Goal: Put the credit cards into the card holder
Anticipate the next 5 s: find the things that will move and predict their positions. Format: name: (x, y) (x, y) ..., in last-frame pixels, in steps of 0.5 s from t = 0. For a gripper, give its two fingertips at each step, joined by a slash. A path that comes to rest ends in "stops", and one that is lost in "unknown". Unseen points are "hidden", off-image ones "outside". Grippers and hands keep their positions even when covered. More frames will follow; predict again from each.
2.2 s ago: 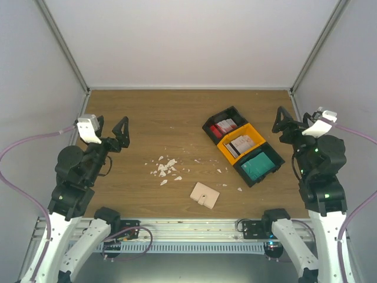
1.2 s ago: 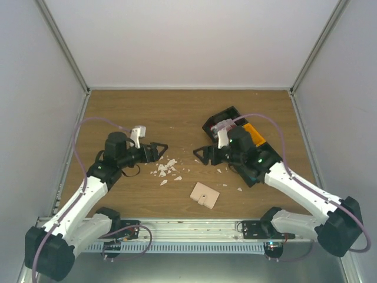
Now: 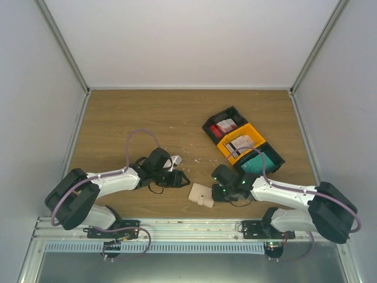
beige card holder: (202, 195) (200, 193) (199, 192) (199, 191) (197, 189) (197, 186) (198, 168) (193, 164) (191, 157) stops
robot's left gripper: (181, 183)/(190, 182) (181, 183)/(191, 183) (183, 181)/(192, 182) (186, 184)/(195, 186) (191, 190)/(197, 191) (194, 189)/(195, 189) (197, 170)/(198, 170) (191, 166)/(193, 167) (189, 160)/(191, 161) (190, 161)/(192, 162) (186, 161)/(188, 161)
robot's right gripper: (213, 196)/(216, 196) (210, 186)/(211, 186) (208, 179)/(215, 178) (208, 202)/(214, 201) (205, 193)/(209, 193) (208, 188)/(214, 187) (196, 162)/(208, 162) (197, 160)/(206, 162) (208, 163)/(218, 165) (192, 151)/(204, 153) (194, 157)/(206, 159)

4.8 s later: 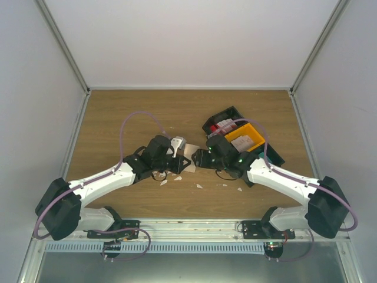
beige card holder: (190, 158) (187, 152) (187, 152) (189, 154) (188, 166) (185, 176) (184, 173) (185, 170) (184, 174) stops
robot's left gripper: (188, 161)/(190, 161) (184, 155)/(186, 156) (185, 156)/(187, 156) (186, 157)/(188, 158) (167, 162)/(182, 161) (163, 164)/(173, 162) (162, 174)/(168, 172) (172, 169)/(179, 168) (179, 171)/(184, 170) (179, 176)/(184, 175) (185, 172)/(189, 172)
robot's right gripper: (193, 157)/(205, 159) (201, 162)/(214, 163) (196, 154)/(204, 155) (199, 155)/(200, 155) (197, 159)/(198, 159) (186, 163)/(186, 163) (180, 154)/(181, 154) (190, 154)/(191, 154) (207, 170)/(208, 170) (203, 163)/(211, 165) (193, 159)/(198, 159)

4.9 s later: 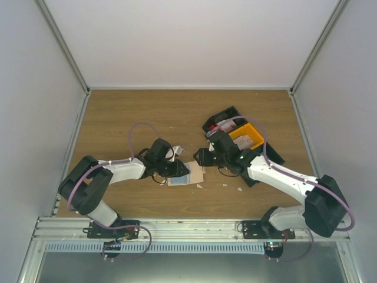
robot's left gripper: (185, 172)/(189, 172) (178, 176)/(181, 175) (177, 175)/(184, 175) (179, 164)/(190, 164) (182, 163)/(192, 164) (186, 160)/(195, 161) (186, 161)/(195, 162) (186, 162)/(195, 163) (186, 162)/(195, 163) (186, 162)/(195, 163) (193, 157)/(202, 158)
robot's right gripper: (194, 156)/(202, 156) (192, 173)/(199, 172) (192, 168)/(202, 167) (221, 149)/(236, 148) (219, 149)/(235, 145) (215, 153)/(227, 150) (215, 153)/(227, 149) (217, 153)/(228, 150) (220, 153)/(229, 151) (227, 151)/(228, 150) (233, 143)/(234, 143)

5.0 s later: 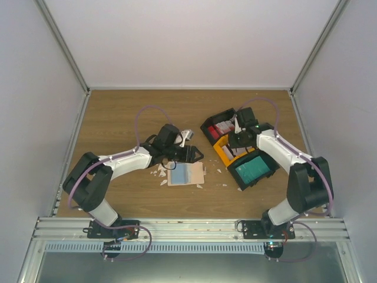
white credit card with black stripe: (236, 148) (238, 134) (235, 133) (234, 133) (233, 132) (231, 129) (230, 128) (229, 128) (229, 128) (228, 126) (236, 116)
white credit card with black stripe: hidden (239, 132) (235, 133) (234, 133) (233, 132) (231, 129) (230, 128) (229, 128) (229, 128) (227, 126) (220, 128)
robot's left gripper: (194, 156)/(203, 157) (216, 139)/(226, 137) (227, 141)/(233, 139) (233, 138)/(233, 138) (231, 135)/(231, 135) (228, 134)/(228, 134) (228, 133)/(228, 133) (227, 133)/(228, 133) (227, 134)/(227, 134) (226, 131)/(226, 131) (219, 134)/(219, 134)
robot's right gripper: (234, 142)/(234, 141) (239, 129)/(240, 130) (235, 130)/(235, 131) (235, 130)/(236, 132) (238, 132)/(241, 134) (238, 133)/(238, 133) (240, 131)/(242, 131) (237, 130)/(239, 130) (234, 131)/(234, 131) (234, 127)/(234, 127) (241, 116)/(241, 117)

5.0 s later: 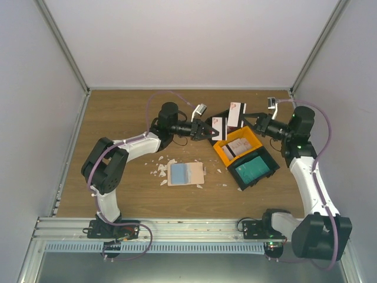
white credit card with black stripe: (237, 114) (219, 137) (197, 164) (190, 170) (186, 172) (184, 173) stops
white credit card with black stripe: (219, 129) (189, 138) (169, 160) (164, 170) (164, 173) stops
robot's left gripper: (218, 134)/(218, 134) (190, 140)/(191, 140) (168, 167)/(169, 167) (165, 175)/(166, 175) (166, 177)/(166, 177) stops
robot's right gripper: (241, 116)/(241, 116) (228, 134)/(228, 134) (200, 167)/(200, 167) (192, 170)/(192, 170) (191, 173)/(191, 173) (188, 173)/(188, 173) (185, 173)/(185, 173) (181, 171)/(189, 174) (178, 172)/(186, 172) (181, 168)/(192, 167) (181, 167)/(185, 166)

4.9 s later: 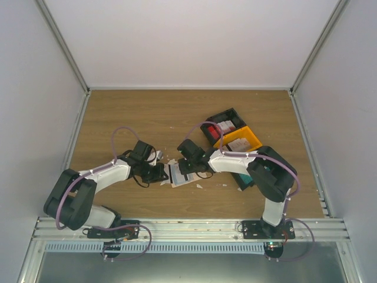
robot's right gripper: (181, 167)/(186, 166) (180, 168)/(188, 165) (180, 167)/(188, 164) (177, 174)/(186, 170) (176, 176)/(187, 171) (176, 176)/(189, 170) (181, 173)/(195, 166) (189, 170)/(198, 167) (191, 171)/(199, 168) (190, 170)/(196, 168) (187, 174)/(193, 173)

